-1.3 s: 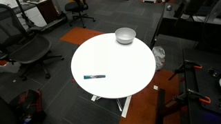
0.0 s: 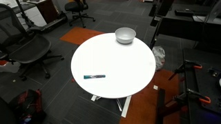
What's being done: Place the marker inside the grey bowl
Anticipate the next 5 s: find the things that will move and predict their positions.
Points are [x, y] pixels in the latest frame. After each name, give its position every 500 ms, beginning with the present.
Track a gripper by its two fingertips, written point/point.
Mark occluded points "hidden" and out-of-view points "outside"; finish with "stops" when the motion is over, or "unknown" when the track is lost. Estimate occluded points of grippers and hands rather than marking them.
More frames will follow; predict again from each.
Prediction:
gripper: [149, 16]/[151, 25] [124, 25]/[125, 35] [113, 39]/[114, 50] [107, 46]/[108, 58] [101, 53]/[103, 66] [97, 59]/[98, 72] [96, 63]/[97, 76] [95, 65]/[95, 78] [94, 67]/[95, 80] [94, 68]/[94, 81] [94, 69]/[94, 81]

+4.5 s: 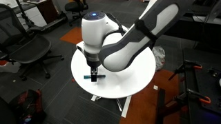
teal marker: [95, 76] [95, 76] [95, 76] [94, 74] [92, 63] [94, 45] [102, 31] [111, 21] [119, 17] [124, 19] [125, 23]
gripper: [94, 68]/[94, 81] [94, 69]/[94, 81] [94, 73]/[94, 79] [94, 75]/[94, 77] [91, 62]/[90, 65] [93, 43]/[92, 45] [102, 29]/[101, 31] [111, 19]/[109, 20] [119, 15]/[118, 16] [125, 18]/[123, 20] [127, 25]/[126, 26]

